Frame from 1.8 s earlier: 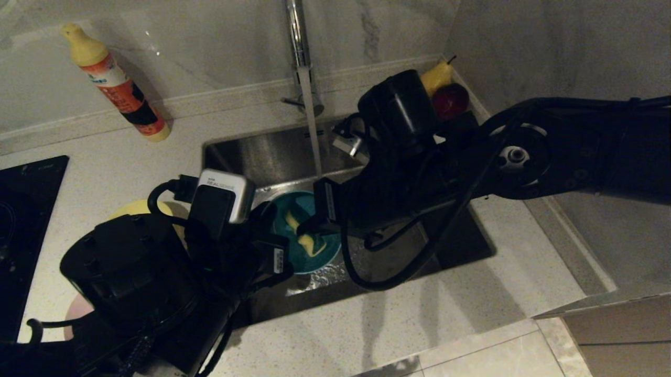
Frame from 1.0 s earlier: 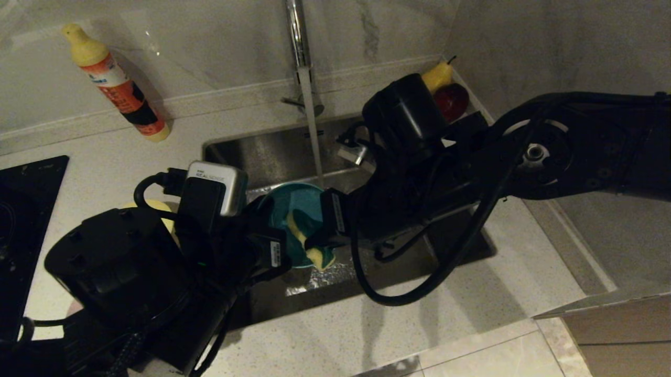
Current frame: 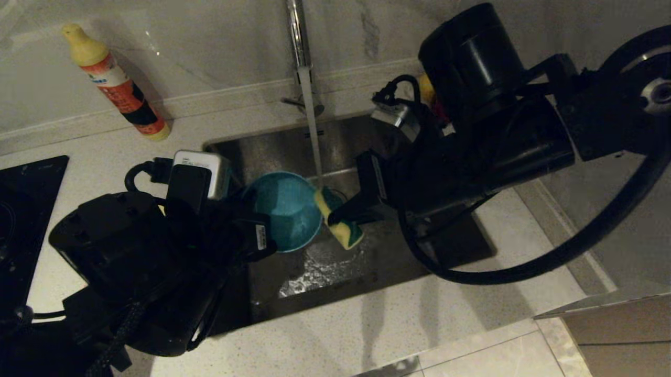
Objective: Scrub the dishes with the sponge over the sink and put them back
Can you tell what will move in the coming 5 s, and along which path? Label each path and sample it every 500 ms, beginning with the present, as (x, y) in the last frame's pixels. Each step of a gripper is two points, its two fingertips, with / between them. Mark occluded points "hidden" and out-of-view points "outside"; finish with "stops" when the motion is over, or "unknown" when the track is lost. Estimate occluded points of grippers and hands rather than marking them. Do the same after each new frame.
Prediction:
teal bowl: (282, 213) (291, 199) (298, 191) (301, 191) (303, 191) (285, 180) (259, 165) (256, 169) (257, 176) (244, 151) (232, 131)
yellow and green sponge: (339, 218) (394, 205) (432, 200) (445, 207) (458, 213) (461, 223) (461, 235) (458, 238) (454, 240) (450, 240) (446, 238)
robot's left gripper: (249, 192)/(250, 192) (246, 190)/(248, 190) (280, 187)/(281, 187) (281, 191)/(282, 190) (278, 195)/(280, 194) (267, 188)/(268, 188) (227, 151)/(229, 151) (225, 155)/(226, 156) (233, 163)/(235, 164) (216, 124)/(218, 125) (198, 95)/(200, 96)
robot's right gripper: (323, 231)/(324, 232) (371, 214)/(373, 214) (432, 222)/(433, 222) (446, 226)/(447, 227) (449, 228)/(450, 229) (460, 246)/(461, 246) (451, 254)/(452, 254) (450, 256)/(451, 256) (444, 259)/(445, 259) (441, 259)/(442, 259) (433, 254)/(434, 255)

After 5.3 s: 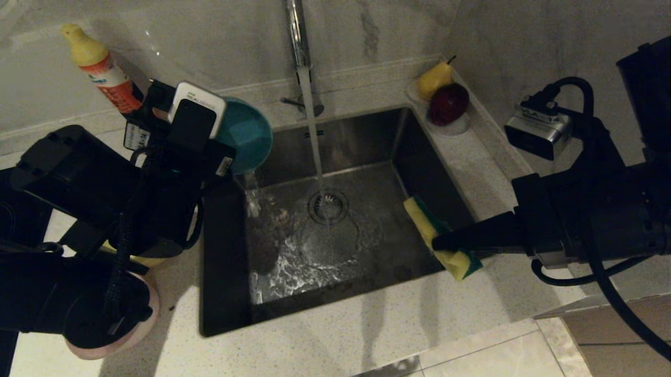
teal bowl: (232, 135) (223, 133) (190, 118) (114, 108) (16, 128) (0, 168) (0, 204) (0, 220) stops
yellow and green sponge: (443, 237) (448, 241) (458, 256) (470, 273) (478, 287) (485, 298) (493, 304) (496, 304) (498, 306) stops
robot's left gripper: (200, 108)/(201, 109) (182, 110)/(184, 111) (180, 108)/(181, 107) (76, 120)/(78, 119) outside outside outside outside outside outside outside
robot's right gripper: (432, 255)/(433, 256) (438, 256)/(439, 257) (448, 275)/(449, 275) (460, 293)/(461, 293) (469, 303)/(469, 303) (478, 316)/(478, 316) (487, 326)/(488, 325) (488, 324)/(489, 324) (490, 328)/(491, 328) (494, 329)/(494, 329) (496, 329)/(497, 329)

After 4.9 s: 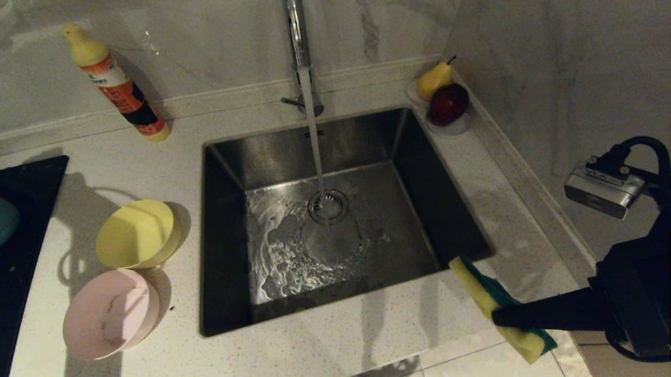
robot's left gripper: outside outside (42, 170)/(43, 170) (71, 186)/(73, 185) (71, 201)/(110, 182) (66, 216)/(120, 192) (71, 226)/(128, 199) (68, 215)/(127, 185) (35, 225)/(105, 191) (50, 254)/(119, 223) (66, 251)/(129, 222)

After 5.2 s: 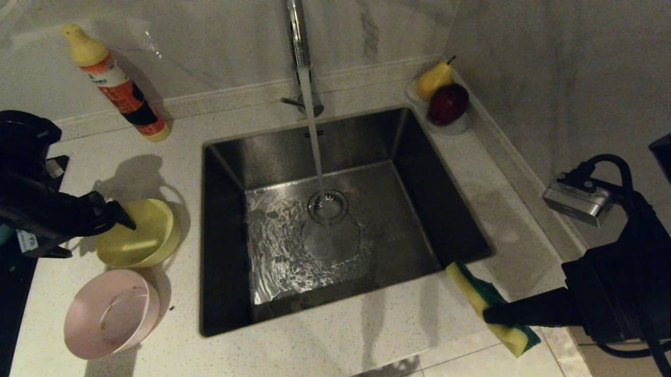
yellow bowl: (138, 234) (139, 231) (130, 227) (122, 218) (101, 171) (120, 129) (199, 137) (261, 165) (311, 186) (318, 187) (300, 179)
robot's left gripper: (67, 255)/(130, 226) (72, 266)/(133, 238) (93, 257)/(116, 246) (101, 247)/(104, 245) (74, 193)/(74, 193) (71, 143)/(72, 142) (175, 158)/(176, 158) (250, 184)/(250, 184) (286, 199)/(286, 199) (292, 200)/(293, 200) (276, 191)/(277, 191)

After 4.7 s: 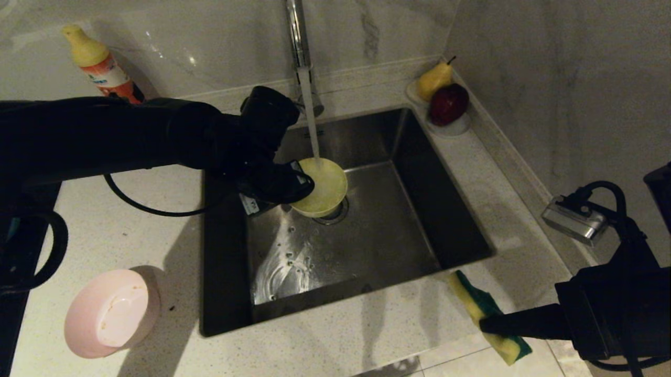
yellow bowl: (317, 187) (291, 175) (250, 156) (227, 137) (220, 133) (221, 137) (222, 140) (245, 170) (267, 201) (294, 202) (315, 204)
yellow and green sponge: (490, 317) (495, 319) (496, 319) (494, 320) (493, 320) (491, 320) (490, 319) (468, 308) (446, 296) (425, 289) (377, 288)
robot's left gripper: (289, 200)/(289, 199) (262, 189)/(262, 189) (216, 162)/(217, 161) (182, 131)/(183, 131) (180, 116)/(180, 116) (180, 126)/(181, 127) (185, 128)/(186, 129) (221, 188)/(221, 188) (241, 216)/(242, 215) (263, 201)/(264, 201) (283, 211)/(284, 211)
robot's right gripper: (481, 336)/(482, 336) (488, 338)/(489, 338) (488, 339)/(488, 339) (486, 339)/(487, 339) (485, 339)/(486, 339) (483, 340)/(484, 340) (482, 339)/(483, 339) (472, 333)/(472, 333) (444, 322)/(444, 322) (416, 317)/(416, 317) (357, 322)/(358, 322)

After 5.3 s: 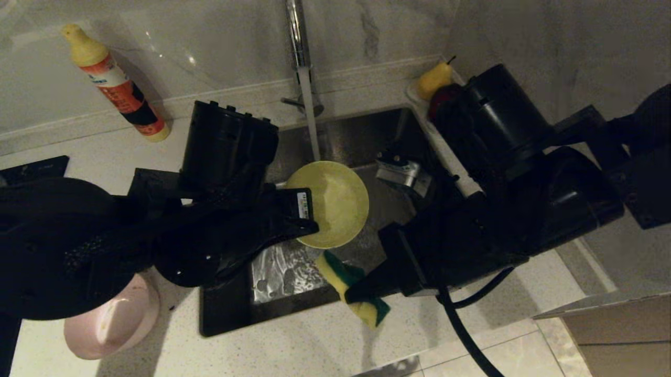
yellow bowl: (326, 204) (334, 218) (333, 220) (334, 235) (334, 242) stops
yellow and green sponge: (352, 288) (350, 272) (357, 249) (354, 245) (347, 245) (340, 241) (341, 238) (340, 248) (338, 247) (339, 240) (338, 251)
robot's left gripper: (290, 203)/(290, 203) (300, 212)/(301, 212) (298, 216)/(298, 216) (302, 230)/(303, 230) (299, 234)/(300, 234) (298, 234)/(299, 234) (297, 238)/(298, 238) (295, 232)/(296, 232) (295, 239)/(296, 239) (293, 239)/(294, 239) (295, 228)/(296, 228)
robot's right gripper: (343, 311)/(344, 311) (339, 292)/(340, 292) (347, 263)/(348, 263) (343, 259)/(344, 259) (335, 261)/(336, 261) (323, 261)/(325, 261) (334, 251)/(335, 251) (334, 266)/(335, 266) (317, 271)/(318, 271) (345, 260)/(346, 260) (343, 288)/(344, 288)

